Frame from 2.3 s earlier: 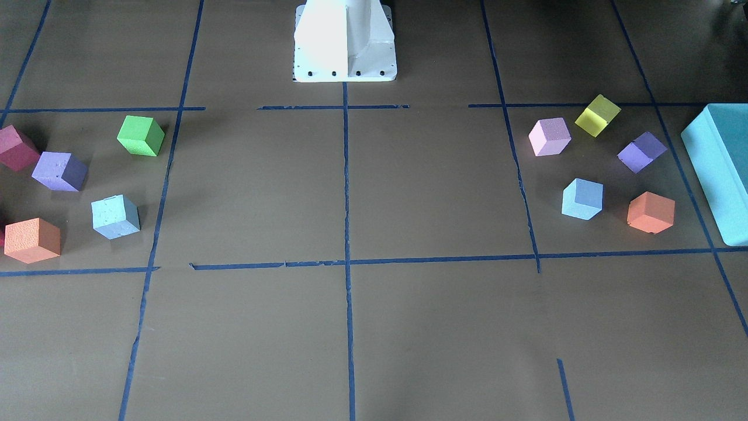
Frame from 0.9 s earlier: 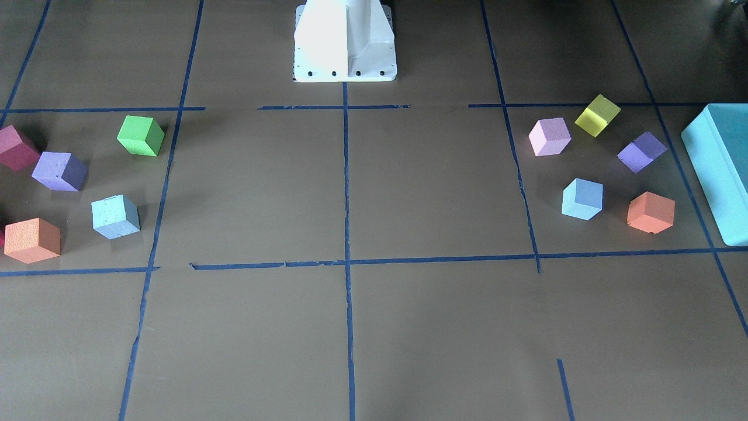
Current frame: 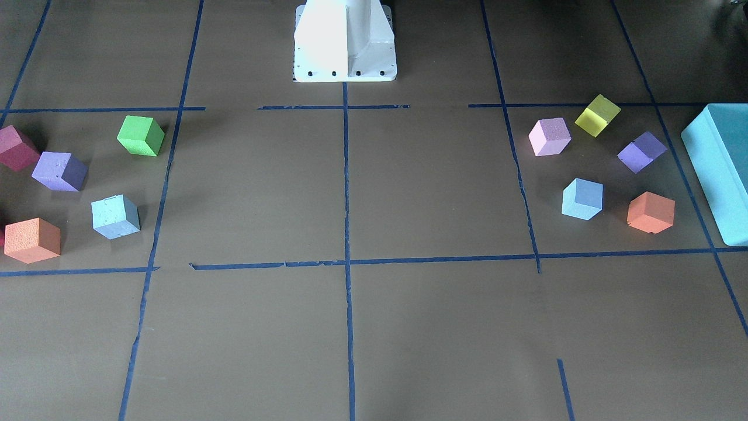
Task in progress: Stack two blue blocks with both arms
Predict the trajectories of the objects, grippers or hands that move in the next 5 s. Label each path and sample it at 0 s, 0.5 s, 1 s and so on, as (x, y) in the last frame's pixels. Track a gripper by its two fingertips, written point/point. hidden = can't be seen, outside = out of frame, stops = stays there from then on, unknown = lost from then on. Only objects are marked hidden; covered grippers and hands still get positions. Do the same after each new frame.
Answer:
robot's right gripper: outside outside outside (95, 184)/(44, 195) (135, 191)/(88, 204) (134, 200)/(89, 212) (138, 215)/(94, 227) (136, 221)/(103, 230) (132, 215)/(101, 223) (214, 200)/(183, 205) (318, 206)/(290, 205)

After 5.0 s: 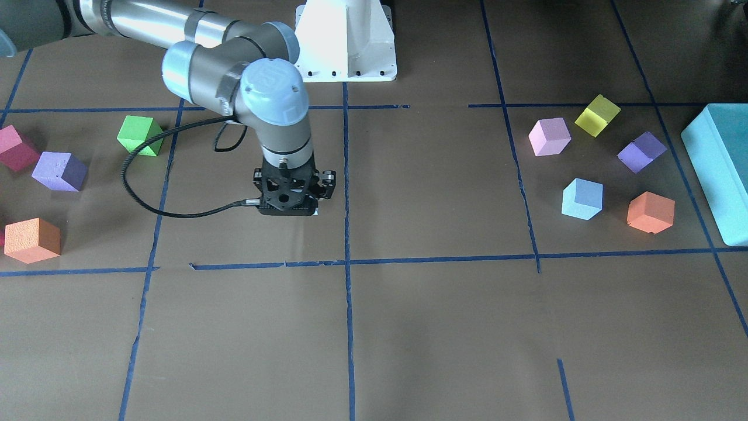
robot's left gripper: outside outside outside outside outside outside outside outside (722, 135)/(674, 120) (647, 175)/(604, 164) (613, 200)/(573, 191)
robot's right gripper: (314, 206)/(286, 205) (352, 207)/(326, 206) (364, 205)/(338, 204) (362, 207)/(337, 206) (371, 207)/(331, 205) (377, 203)/(334, 202) (363, 165)/(315, 162) (287, 138)/(229, 141) (145, 159)/(79, 169) (38, 160)/outside outside

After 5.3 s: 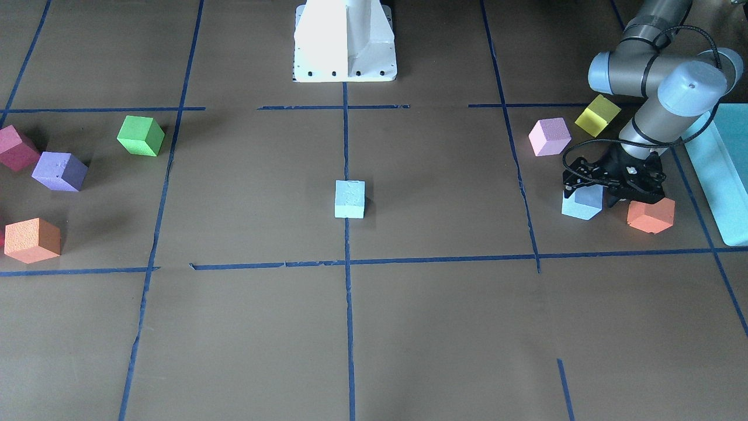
light blue block: (582, 199) (579, 199) (578, 196) (586, 185) (543, 179) (503, 174) hidden hidden hidden hidden hidden
robot's left gripper: (606, 205)/(567, 196) (596, 207)/(557, 199) (584, 210)/(552, 202) (590, 197)/(568, 192) (566, 188)/(540, 184) (497, 181)/(470, 179) (413, 181)/(386, 180) (372, 189)/(345, 188) (362, 196)/(336, 194) stops

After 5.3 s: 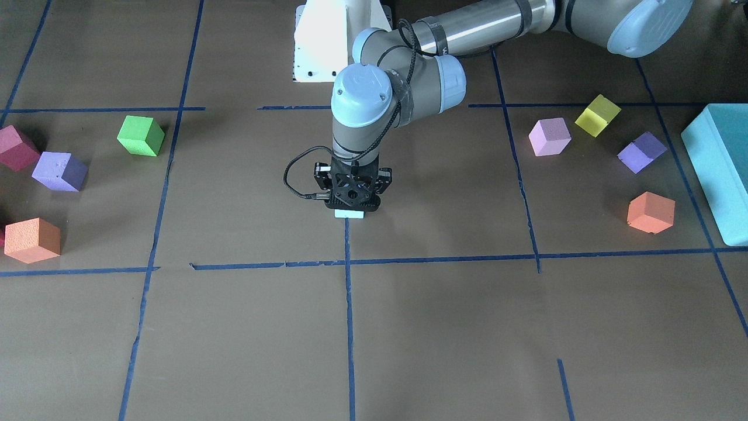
robot's left gripper: (362, 198)/(337, 195) (370, 200)/(335, 197) (372, 197)/(329, 195) (382, 165)/(336, 163) (477, 155)/(428, 150) (644, 160)/(590, 154) outside/(739, 154) outside outside outside outside

